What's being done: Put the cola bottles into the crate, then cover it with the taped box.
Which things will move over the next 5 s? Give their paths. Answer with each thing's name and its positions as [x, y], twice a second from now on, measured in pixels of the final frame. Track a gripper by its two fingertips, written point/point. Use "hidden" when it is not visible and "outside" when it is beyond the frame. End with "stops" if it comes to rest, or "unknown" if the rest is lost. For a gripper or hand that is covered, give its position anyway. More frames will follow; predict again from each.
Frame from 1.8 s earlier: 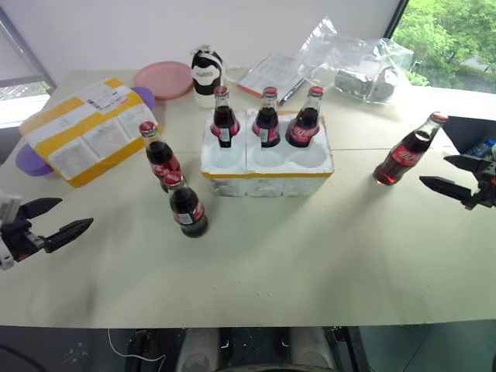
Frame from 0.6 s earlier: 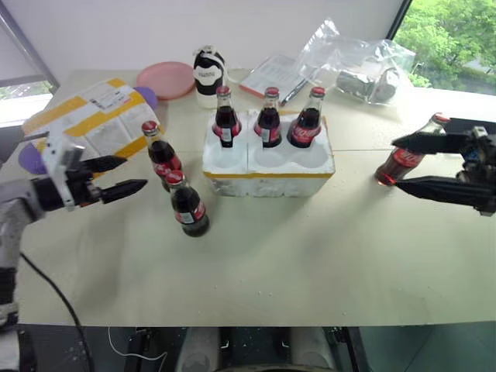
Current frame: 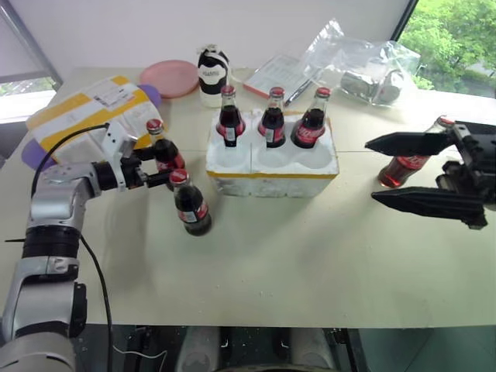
glass cola bottle: [164, 157] [164, 157] [177, 80] [259, 73] [298, 92] [315, 81] [293, 59] [285, 43] [317, 43] [325, 44] [319, 77]
left gripper: [162, 150]/[179, 174] [166, 156]/[182, 171] [185, 86]/[200, 107] [262, 82]/[275, 106] [298, 101]/[307, 123] [315, 91]/[325, 115] [295, 67]/[308, 88] [288, 48]/[301, 73] [326, 42]/[340, 66] [335, 40]/[348, 62] [325, 77]/[336, 97]
right gripper: [364, 145]/[370, 195] [359, 141]/[363, 191] [355, 143]/[356, 189] [356, 145]/[352, 187] [360, 146]/[350, 184] [360, 147]/[350, 184] [366, 142]/[353, 179] [372, 133]/[357, 167] [370, 134]/[357, 169] [370, 135]/[357, 170] [367, 139]/[352, 175]

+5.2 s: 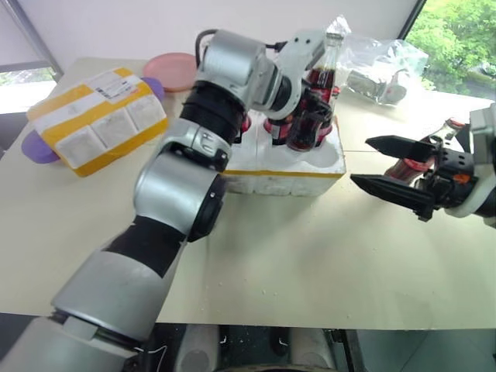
glass cola bottle: [316, 93] [286, 86] [288, 99] [295, 109] [291, 112] [289, 115] [292, 139] [286, 143] [282, 143] stops
glass cola bottle: hidden [193, 202] [187, 202] [204, 203] [198, 200] [200, 202] [199, 200] [199, 200] [198, 200] [194, 202] [194, 202]
left gripper: [321, 96]/[332, 114] [291, 89]/[301, 108] [291, 106]/[301, 126] [296, 117]/[308, 136] [292, 119]/[305, 138] [291, 122]/[303, 139] [294, 113]/[308, 140] [283, 101]/[300, 130] [238, 99]/[248, 133] [157, 137]/[160, 175] [155, 180]/[159, 218]
right gripper: [365, 141]/[350, 177] [360, 142]/[346, 177] [359, 136]/[344, 170] [359, 139]/[345, 171] [360, 137]/[346, 170] [361, 136]/[346, 168] [361, 136]/[345, 167] [360, 137]/[344, 168] [348, 141]/[337, 177] [322, 150]/[318, 193] [284, 174]/[280, 215]

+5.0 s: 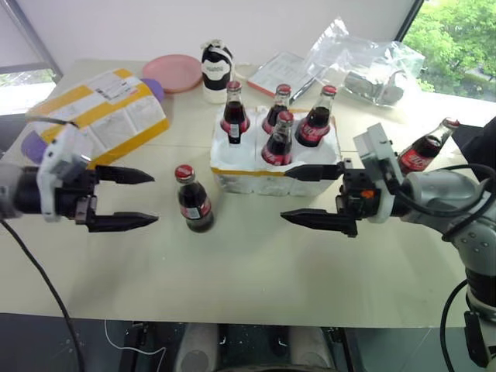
glass cola bottle: [194, 202] [194, 202] [191, 200] [185, 175] [212, 95] [236, 127] [233, 134] [230, 141] stops
glass cola bottle: [419, 156] [419, 156] [419, 156] [419, 156] [423, 159] [423, 159] [419, 157] [415, 156] [414, 155] [416, 154] [398, 122]
left gripper: [155, 180]/[159, 218] [186, 183]/[195, 219] [199, 191]/[210, 221] [195, 169]/[207, 195] [220, 96]/[235, 118] [240, 124]/[252, 147] [231, 141]/[241, 170] [222, 158]/[229, 192] [226, 165]/[234, 203] [236, 167]/[244, 208] [236, 166]/[245, 206]
right gripper: [284, 174]/[280, 215] [294, 166]/[290, 206] [303, 162]/[297, 202] [310, 162]/[303, 200] [333, 158]/[321, 192] [342, 160]/[326, 192] [385, 162]/[360, 182] [428, 164]/[395, 172] [438, 159]/[405, 163] [425, 150]/[397, 156] [398, 118]/[372, 126]

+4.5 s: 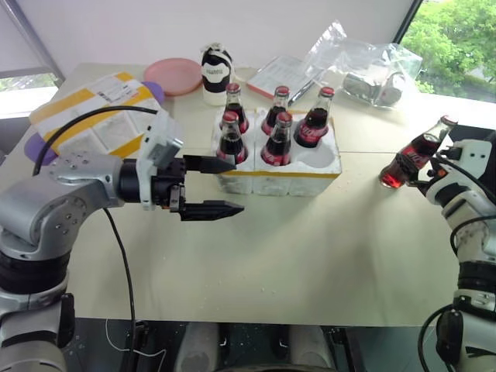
glass cola bottle: [416, 154] [398, 122] [381, 90] [345, 119] [319, 144] stops
left gripper: [236, 167]/[244, 208] [236, 166]/[245, 206] [236, 164]/[245, 204] [233, 160]/[242, 200] [209, 157]/[220, 194] [113, 150]/[126, 175] [37, 147]/[53, 159] [38, 143]/[54, 156] [38, 140]/[54, 152] [40, 137]/[53, 149] [30, 146]/[40, 153]
right gripper: [425, 150]/[397, 156] [398, 118]/[372, 126] [372, 85]/[346, 96] [339, 117]/[316, 129] [324, 132]/[300, 153] [348, 132]/[330, 159] [370, 130]/[355, 161] [385, 124]/[367, 153] [401, 118]/[380, 146] [407, 115]/[384, 140] [395, 115]/[375, 140]

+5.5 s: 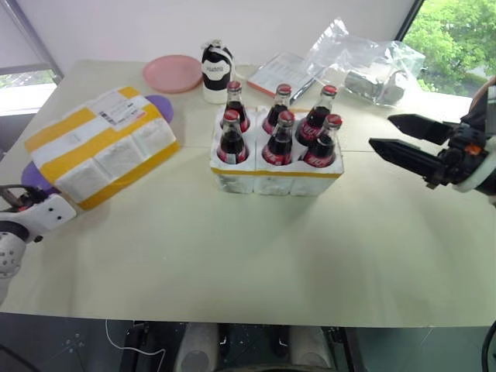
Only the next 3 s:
white foam box with yellow tape: [102, 146] [106, 146] [112, 142] [128, 135] [187, 117] [247, 100] [282, 99]
left gripper: [37, 184]/[46, 189] [38, 173]/[53, 182] [44, 162]/[61, 173] [64, 154]/[71, 161] [110, 124]/[115, 131] [156, 94]/[160, 102] [187, 83]/[190, 91]
right gripper: [387, 118]/[368, 140] [377, 131]/[362, 160] [371, 140]/[359, 174] [375, 141]/[362, 174] [382, 146]/[367, 176] [389, 151]/[373, 178] [394, 153]/[377, 178]

